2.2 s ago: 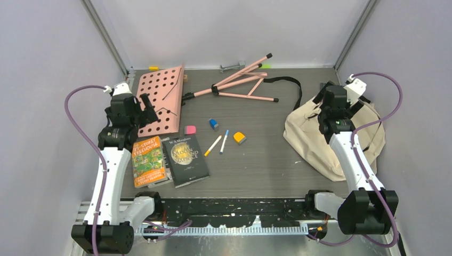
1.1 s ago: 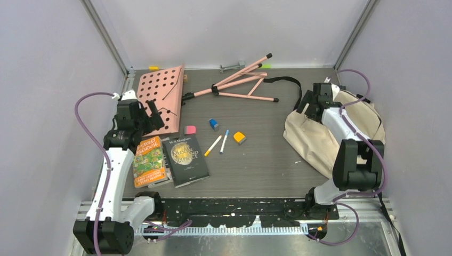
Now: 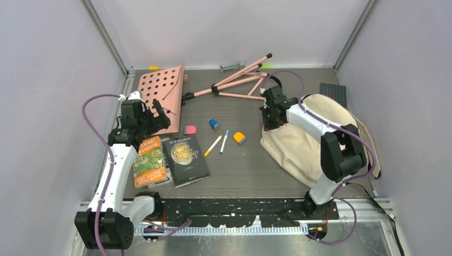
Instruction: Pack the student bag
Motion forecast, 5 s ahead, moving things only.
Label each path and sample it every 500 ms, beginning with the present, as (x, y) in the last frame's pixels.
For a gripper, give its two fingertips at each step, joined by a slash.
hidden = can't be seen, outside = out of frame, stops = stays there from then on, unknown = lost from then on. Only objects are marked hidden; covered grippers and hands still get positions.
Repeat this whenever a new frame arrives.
beige backpack: (313, 141) (297, 153) (295, 153) (295, 152) (295, 152) (297, 144) (299, 130) (294, 126) (284, 134) (280, 134) (282, 127)
robot's left gripper: (149, 129)/(169, 120) (153, 132)/(172, 124) (168, 132)/(185, 125) (223, 121)/(240, 115) (241, 135)/(258, 127) (250, 147)/(257, 143) (263, 124)/(263, 123) (259, 96)/(260, 96) (247, 91)/(260, 89) (234, 115)/(249, 116) (244, 127)/(246, 127)
robot's right gripper: (266, 129)/(266, 129) (249, 131)/(265, 127) (292, 110)/(314, 113) (318, 108)/(338, 115) (311, 111)/(330, 118) (309, 116)/(317, 120) (331, 112)/(331, 112) (327, 113)/(328, 113) (317, 121)/(328, 129) (317, 129)/(333, 139) (317, 140)/(317, 140)

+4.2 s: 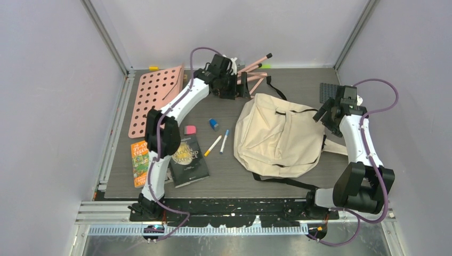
beige backpack: (280, 137) (281, 130) (283, 123) (283, 118) (279, 121) (279, 121) (279, 121) (279, 121) (278, 119) (277, 115) (275, 113)
robot's left gripper: (236, 99)/(251, 98) (238, 123)/(252, 124) (248, 122)/(249, 122) (251, 96)/(254, 97) (232, 103)/(246, 103) (232, 121)/(244, 118) (232, 123)/(242, 119) (235, 123)/(242, 120) (238, 123)/(239, 122) (237, 109)/(238, 109) (234, 103)/(234, 103)
robot's right gripper: (318, 122)/(333, 132) (315, 135)/(327, 144) (316, 139)/(316, 139) (311, 134)/(317, 140) (307, 123)/(322, 131) (265, 130)/(277, 131) (260, 137)/(270, 136) (258, 142)/(267, 141) (264, 143)/(265, 143) (269, 136)/(269, 136) (273, 144)/(273, 144)

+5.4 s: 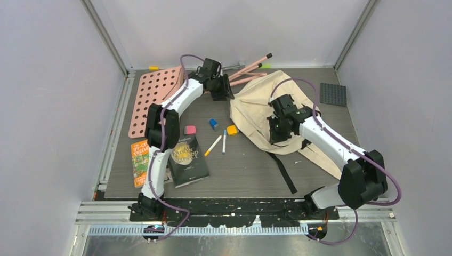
beige backpack: (275, 114) (274, 115) (274, 115) (274, 115) (274, 113) (269, 111) (264, 113) stops
robot's left gripper: (226, 100)/(233, 97) (229, 118)/(241, 113) (236, 136)/(246, 129) (243, 139)/(249, 135) (246, 131)/(246, 131) (237, 122)/(237, 122) (225, 115)/(225, 115) (226, 100)/(238, 101) (253, 118)/(262, 121) (261, 125)/(270, 129) (264, 129)/(266, 130)
robot's right gripper: (271, 142)/(271, 142) (263, 139)/(263, 139) (262, 136)/(262, 136) (261, 132)/(261, 132) (266, 131)/(266, 131) (274, 130)/(274, 130) (286, 128)/(286, 128) (282, 123)/(282, 123) stops

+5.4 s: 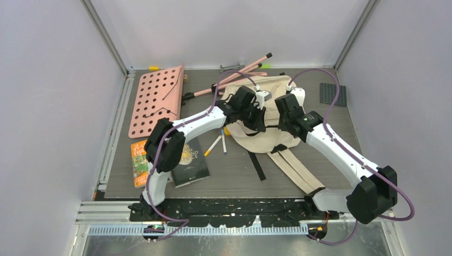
beige backpack: (262, 114) (260, 117) (260, 118) (260, 119) (260, 119) (260, 119) (258, 120) (254, 122) (250, 124) (245, 125) (242, 125)
yellow block: (230, 130) (225, 132) (223, 132) (223, 132) (223, 132) (223, 132) (221, 132) (216, 135) (212, 138) (208, 140) (208, 140)
blue block: hidden hidden hidden (213, 125) hidden hidden hidden hidden hidden hidden (198, 133)
white marker with blue cap: (224, 141) (223, 141) (222, 141) (222, 141) (222, 141) (222, 141) (221, 142) (217, 144) (214, 147) (212, 151) (212, 151)
white marker with yellow cap: (213, 146) (210, 147) (210, 147) (210, 147) (210, 147) (210, 147) (210, 148) (207, 150) (205, 152) stops
robot's left gripper: (264, 130)/(264, 130) (255, 133)/(256, 133) (254, 128)/(262, 133) (266, 125)/(274, 130) (268, 126)/(274, 129) (269, 130)/(274, 134) (269, 139)/(269, 139) (261, 131)/(262, 131) (260, 128)/(260, 128) (255, 122)/(256, 123) (241, 116)/(241, 116)
robot's right gripper: (287, 123)/(287, 123) (305, 124)/(305, 124) (297, 124)/(297, 124) (294, 126)/(294, 126) (294, 126)/(294, 126) (294, 126)/(294, 126) (297, 125)/(297, 125) (298, 122)/(298, 122) (295, 119)/(295, 119) (288, 116)/(288, 116) (285, 110)/(285, 110)

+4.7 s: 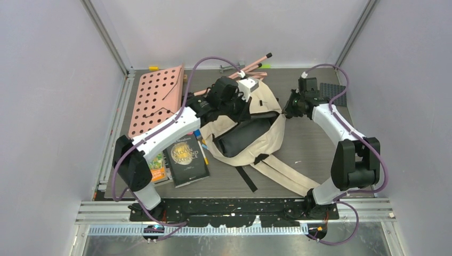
robot's left gripper: (249, 116)/(249, 117) (238, 118)/(238, 119) (244, 129)/(250, 131) (257, 123)/(265, 126) (262, 125)/(262, 125) (260, 122)/(260, 122) (257, 116)/(257, 116) (243, 96)/(245, 97) (233, 102)/(244, 104) (241, 126)/(252, 131) (234, 139)/(245, 147)
robot's right gripper: (285, 111)/(285, 111) (283, 114)/(283, 114) (283, 120)/(283, 120) (282, 121)/(282, 121) (283, 120)/(283, 120) (281, 111)/(281, 111) (278, 106)/(278, 106) (283, 111)/(296, 117) (279, 122)/(293, 127) stops

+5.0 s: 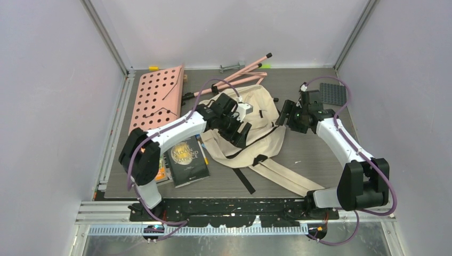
beige backpack: (242, 127) (242, 127) (242, 127) (247, 125) (256, 121) stops
robot's left gripper: (234, 139)/(245, 147) (237, 142)/(246, 148) (240, 133)/(241, 133) (237, 106)/(237, 106) (242, 92)/(242, 92) (234, 104)/(234, 104) (226, 103)/(237, 103) (223, 93)/(236, 93) (174, 131)/(191, 124) (162, 165)/(178, 152) (172, 182)/(183, 169)
robot's right gripper: (277, 123)/(291, 128) (277, 126)/(291, 131) (278, 128)/(292, 133) (270, 131)/(280, 134) (307, 129)/(307, 129) (308, 129)/(309, 130) (300, 124)/(315, 129) (290, 116)/(305, 120) (260, 110)/(272, 112) (253, 107)/(264, 108) (251, 106)/(263, 108)

